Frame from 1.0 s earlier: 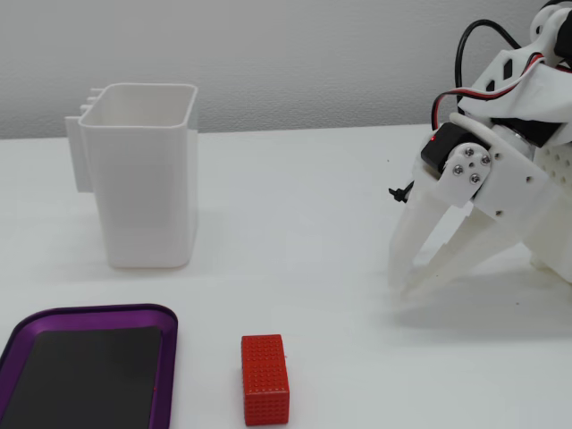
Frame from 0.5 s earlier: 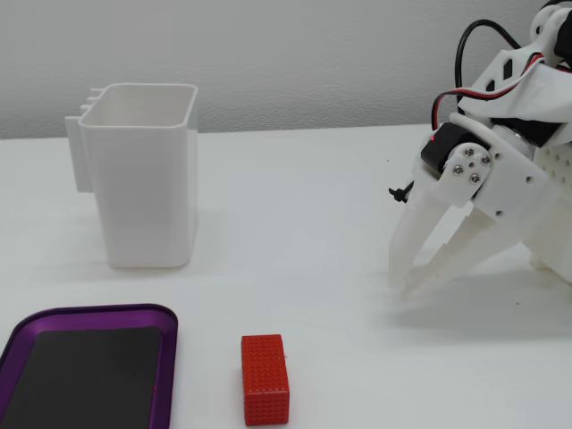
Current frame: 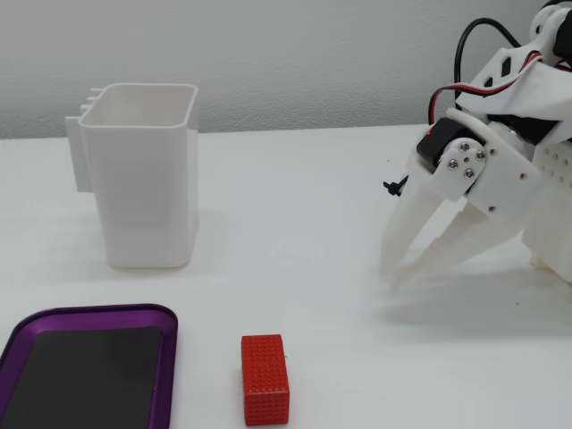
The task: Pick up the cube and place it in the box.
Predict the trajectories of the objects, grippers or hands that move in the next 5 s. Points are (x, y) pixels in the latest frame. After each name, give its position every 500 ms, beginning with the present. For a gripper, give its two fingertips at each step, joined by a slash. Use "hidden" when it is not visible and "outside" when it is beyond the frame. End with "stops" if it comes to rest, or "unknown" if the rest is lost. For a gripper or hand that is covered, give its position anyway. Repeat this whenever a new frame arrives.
red block: (265, 380) (265, 380) (265, 380) (265, 380) (265, 380) (265, 380) (269, 379) (273, 348) (215, 253) (123, 315) (66, 368)
white robot gripper: (385, 278)/(393, 289) (329, 309)/(363, 315) (273, 340)/(332, 342) (216, 371)/(301, 368) (219, 374)/(302, 370) (222, 377)/(302, 372) (230, 378)/(304, 373) (244, 346)/(301, 344) (185, 240)/(251, 249) (96, 302)/(159, 318) (56, 325)/(123, 343)

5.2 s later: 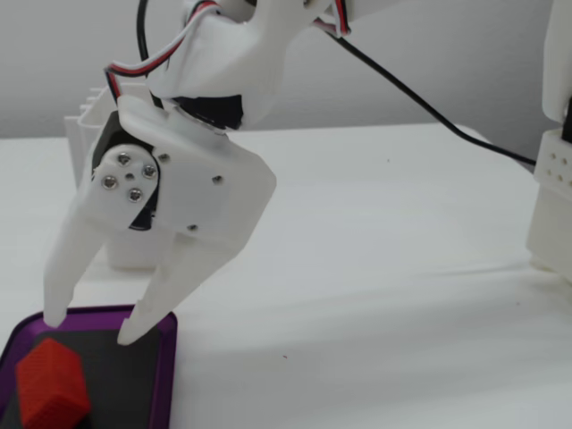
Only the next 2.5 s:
red block: (52, 386) (25, 399) stops
white robot gripper: (53, 324)/(123, 342) (110, 210)/(202, 243) (298, 139)/(372, 175) (372, 213)/(430, 246) (366, 272)/(422, 299) (408, 290)/(418, 301)

